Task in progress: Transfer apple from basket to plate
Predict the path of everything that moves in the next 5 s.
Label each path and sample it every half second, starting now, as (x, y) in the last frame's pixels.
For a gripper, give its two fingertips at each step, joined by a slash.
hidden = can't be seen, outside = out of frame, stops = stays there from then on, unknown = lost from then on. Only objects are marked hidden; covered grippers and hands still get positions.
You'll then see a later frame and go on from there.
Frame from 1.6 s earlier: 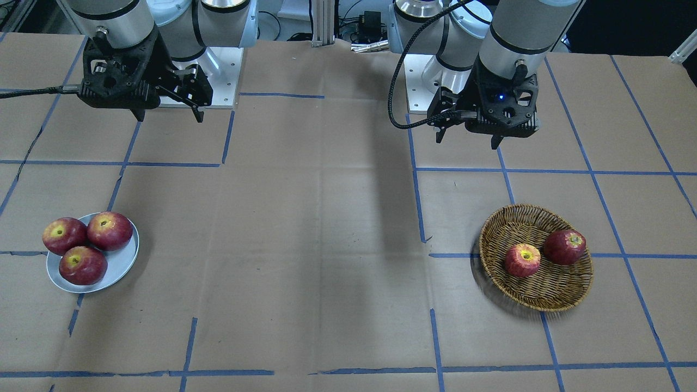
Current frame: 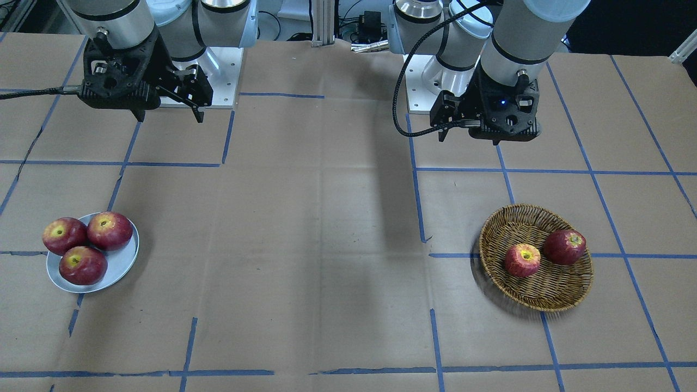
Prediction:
robot's left gripper: (491, 141)/(443, 138) (520, 164)/(474, 159) (540, 214)/(499, 205) (541, 246)/(501, 236) (540, 261)/(501, 251) (537, 268)/(501, 259) (534, 268)/(505, 260) (516, 256)/(487, 250) (433, 240)/(405, 238) (373, 241)/(345, 240) (347, 247)/(320, 246)

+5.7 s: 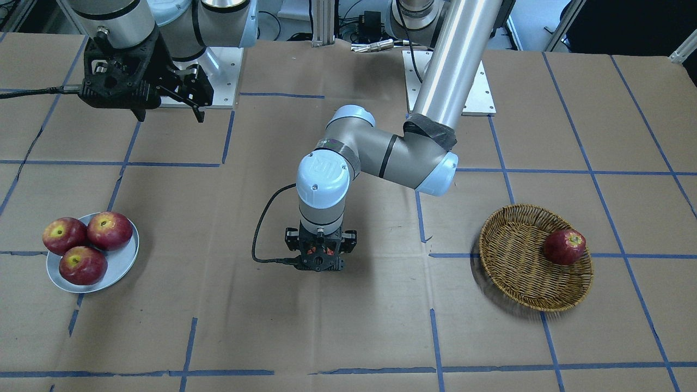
robot's left gripper: (334, 255)/(308, 254) (333, 256)/(305, 255) (339, 249)/(298, 247) (397, 199)/(346, 194) (478, 134)/(424, 128) (497, 117)/(442, 113) (495, 120)/(441, 116) stops
robot's right gripper: (199, 118)/(145, 117) (199, 118)/(145, 117) (200, 118)/(146, 117) (201, 119)/(148, 118) (220, 149)/(167, 147) (280, 193)/(231, 189) (324, 224)/(280, 219) (335, 240)/(295, 235) (336, 253)/(297, 249) (335, 256)/(299, 253) (330, 258)/(303, 255)

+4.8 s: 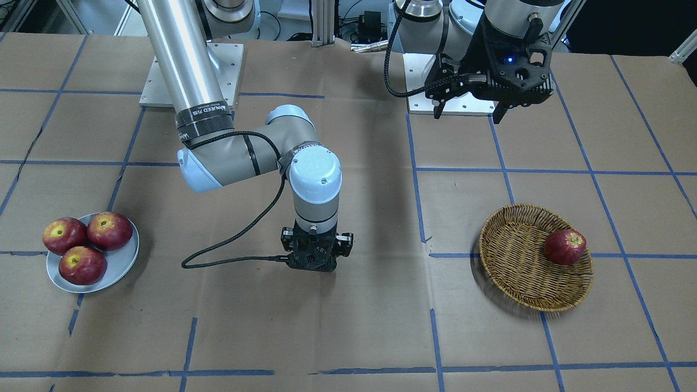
red-yellow apple: hidden hidden hidden (117, 208) (43, 208) (54, 223) (61, 233) (65, 231) stops
robot's right gripper: (333, 257)/(301, 254) (327, 253)/(299, 250) (270, 225)/(238, 224) (130, 208)/(93, 211) (70, 210)/(35, 215) (79, 232)/(48, 237) (83, 234)/(52, 240) (87, 234)/(55, 240) (87, 230)/(40, 238) (79, 212)/(25, 222) (110, 167)/(50, 174)

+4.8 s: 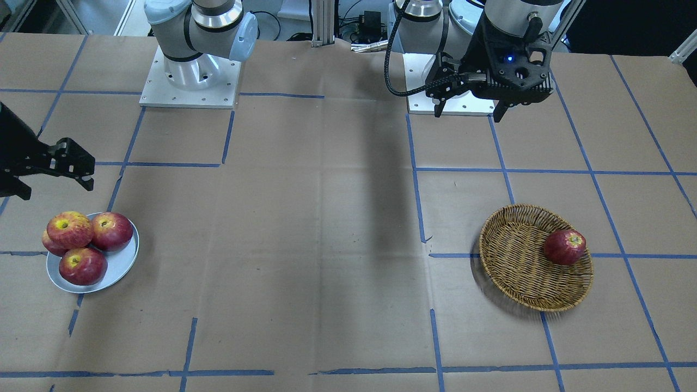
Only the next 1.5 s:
robot's right gripper: (90, 186)/(32, 194) (152, 134)/(94, 137) (188, 113)/(133, 114) (195, 113)/(141, 112)

